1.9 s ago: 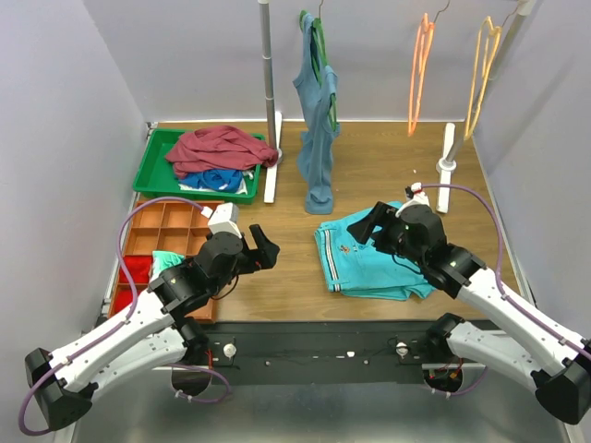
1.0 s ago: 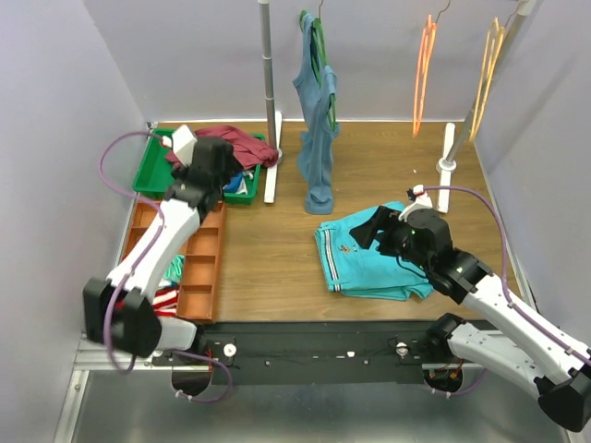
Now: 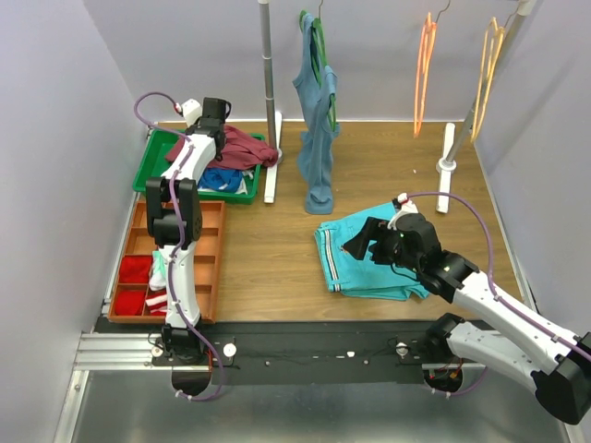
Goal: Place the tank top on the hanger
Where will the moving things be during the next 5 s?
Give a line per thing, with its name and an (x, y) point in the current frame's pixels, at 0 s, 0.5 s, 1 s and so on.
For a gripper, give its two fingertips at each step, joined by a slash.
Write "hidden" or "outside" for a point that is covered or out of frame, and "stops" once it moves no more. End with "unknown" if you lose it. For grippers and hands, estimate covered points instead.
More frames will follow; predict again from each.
maroon tank top: (222, 150) (220, 139) (227, 140) (254, 199) (286, 275) (284, 275) (276, 225) (286, 240) (291, 250) stops
robot's left gripper: (204, 152)/(206, 150) (185, 106)/(185, 106) (177, 66)/(177, 66) (241, 165)/(241, 165) (268, 265)/(269, 264) (265, 258)/(265, 258) (251, 197)/(251, 197) (250, 254)/(267, 251) (258, 258)/(267, 256) (251, 272)/(258, 270) (255, 275)/(255, 275)
robot's right gripper: (346, 245)/(368, 247) (346, 244)/(368, 246) (345, 233)/(367, 235) (349, 228)/(371, 230) (333, 279)/(350, 279) (323, 302)/(327, 302) (319, 181)/(319, 181) (346, 265)/(346, 265) (345, 278)/(345, 278) (344, 276)/(344, 276) (340, 272)/(340, 272)

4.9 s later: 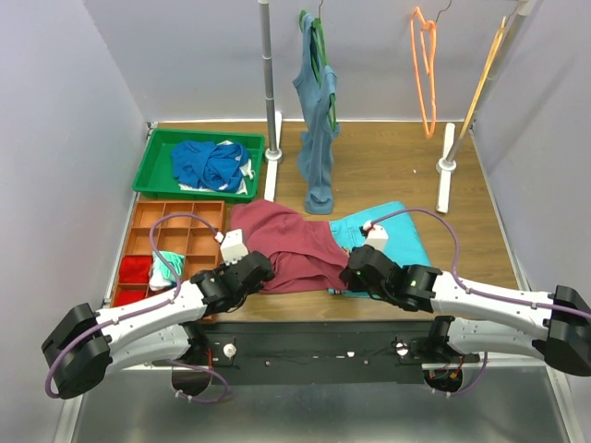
maroon tank top: (291, 250) (287, 228) (284, 206) (291, 226) (301, 261) stops
orange hanger: (424, 64) (423, 64) (423, 64) (424, 64) (424, 64) (423, 64) (423, 64) (424, 64) (426, 66) (436, 60) (428, 105)
robot's left gripper: (254, 277)/(256, 276) (251, 214)/(251, 214) (219, 114)/(219, 114) (261, 206)/(261, 206) (263, 255)/(279, 256) (259, 237)/(277, 238) (238, 230)/(258, 232) (229, 237)/(249, 240) (227, 239)/(246, 242) (227, 239)/(247, 241) (239, 243)/(259, 243)
robot's right gripper: (342, 274)/(342, 274) (336, 216)/(336, 216) (351, 112)/(351, 112) (343, 208)/(345, 207) (333, 245)/(357, 244) (327, 159)/(357, 158) (376, 83)/(407, 86) (422, 58)/(453, 63) (418, 80)/(427, 81) (434, 70)/(434, 70) (435, 103)/(435, 103)

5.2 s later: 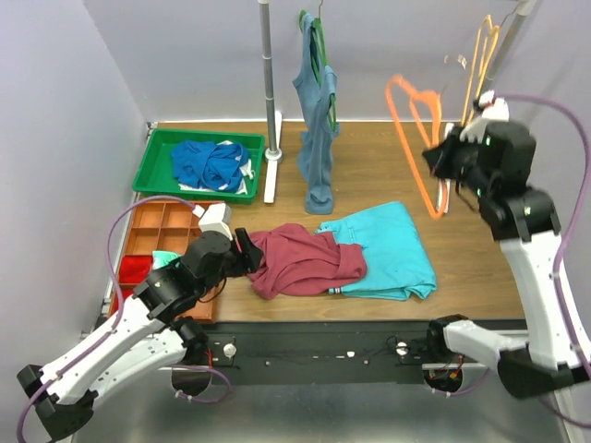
orange hanger: (420, 137) (392, 205) (365, 230) (353, 238) (352, 254) (348, 262) (340, 266) (323, 263) (319, 255) (319, 253) (313, 253)
robot's left gripper: (243, 253)/(262, 252) (253, 276)/(266, 275) (265, 275)/(267, 274) (262, 255)/(262, 255) (262, 240)/(262, 240) (261, 240)/(261, 240) (263, 238)/(263, 238) (267, 222)/(267, 222) (265, 225)/(265, 225) (264, 243)/(276, 243) (271, 237)/(271, 237)
robot's right gripper: (427, 153)/(427, 153) (401, 233)/(401, 233) (380, 246)/(380, 246) (365, 244)/(365, 244) (367, 271)/(367, 271) (367, 270)/(367, 270) (357, 276)/(357, 276) (343, 273)/(343, 273) (338, 265)/(338, 265) (338, 264)/(338, 264) (332, 264)/(332, 264)

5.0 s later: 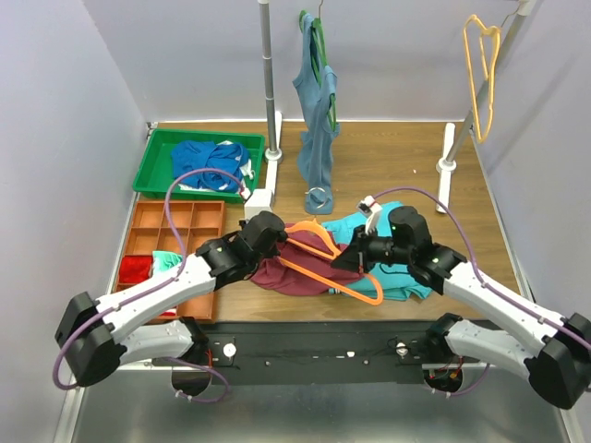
orange hanger: (313, 253) (297, 246) (283, 254) (279, 257) (276, 257) (275, 257) (275, 256) (276, 256) (276, 254) (277, 252) (278, 247)
robot's left gripper: (271, 237)/(271, 237) (261, 234)/(261, 234) (254, 227)/(272, 228) (271, 221)/(289, 224) (279, 220)/(279, 220) (278, 218)/(278, 218) (277, 216)/(277, 216) (276, 217)/(276, 217) (274, 215)/(274, 215) (271, 212)/(271, 212) (270, 208)/(270, 208)
robot's right gripper: (332, 264)/(332, 264) (317, 257)/(317, 257) (305, 265)/(305, 265) (300, 268)/(300, 268) (299, 267)/(299, 267) (296, 266)/(296, 266) (308, 252)/(320, 248) (328, 247)/(344, 247) (336, 243)/(342, 243) (348, 249)/(348, 249) (356, 258)/(356, 258)

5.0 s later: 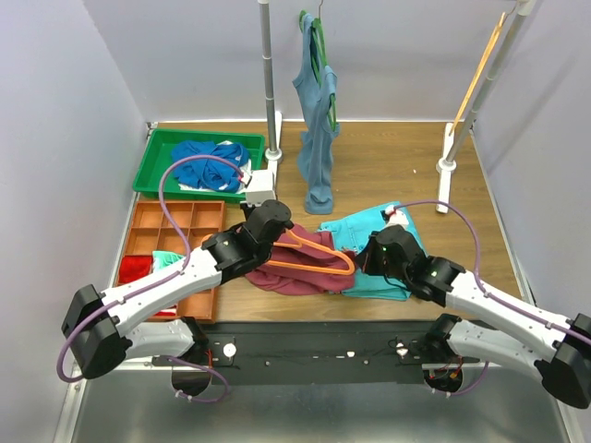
robot's right gripper: (356, 258)/(356, 258) (359, 262)/(359, 262) (360, 261)/(360, 261) (354, 242)/(354, 242) (331, 229)/(331, 229) (312, 210)/(312, 210) (326, 230)/(335, 229) (331, 246)/(341, 245) (324, 239)/(335, 239) (325, 238)/(327, 238) (312, 230)/(312, 230)

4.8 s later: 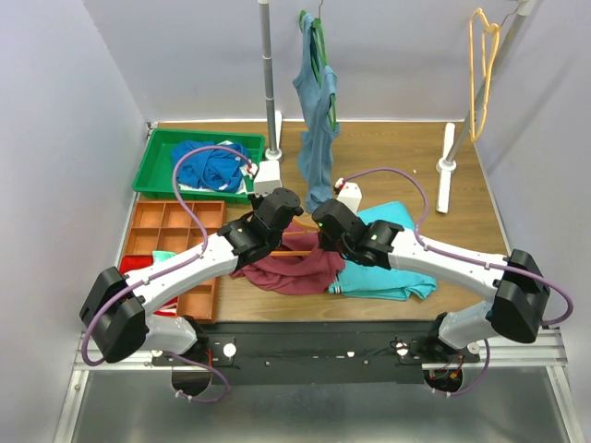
maroon tank top: (289, 260) (287, 260) (285, 261) (283, 262) (283, 262) (283, 260) (296, 242) (334, 203) (351, 203) (354, 221) (354, 222)
orange hanger: (282, 237) (283, 238) (284, 239) (285, 240) (288, 240) (296, 235) (317, 209) (351, 163) (366, 163) (366, 185) (366, 186)
robot's left gripper: (275, 200)/(275, 200) (277, 201)/(277, 201) (280, 200)/(280, 200) (283, 199)/(283, 199) (289, 195)/(289, 195) (290, 193)/(292, 194) (271, 174)/(300, 179) (249, 167)/(279, 170) (263, 173)/(282, 175) (300, 171)/(323, 176) (315, 160)/(333, 165)
robot's right gripper: (322, 236)/(322, 236) (304, 227)/(317, 227) (314, 233)/(338, 222) (316, 246)/(325, 238) (319, 255)/(327, 246) (323, 251)/(323, 251) (343, 233)/(343, 233) (381, 182)/(381, 182) (414, 190)/(414, 190) (394, 213)/(394, 213) (397, 210)/(397, 210)

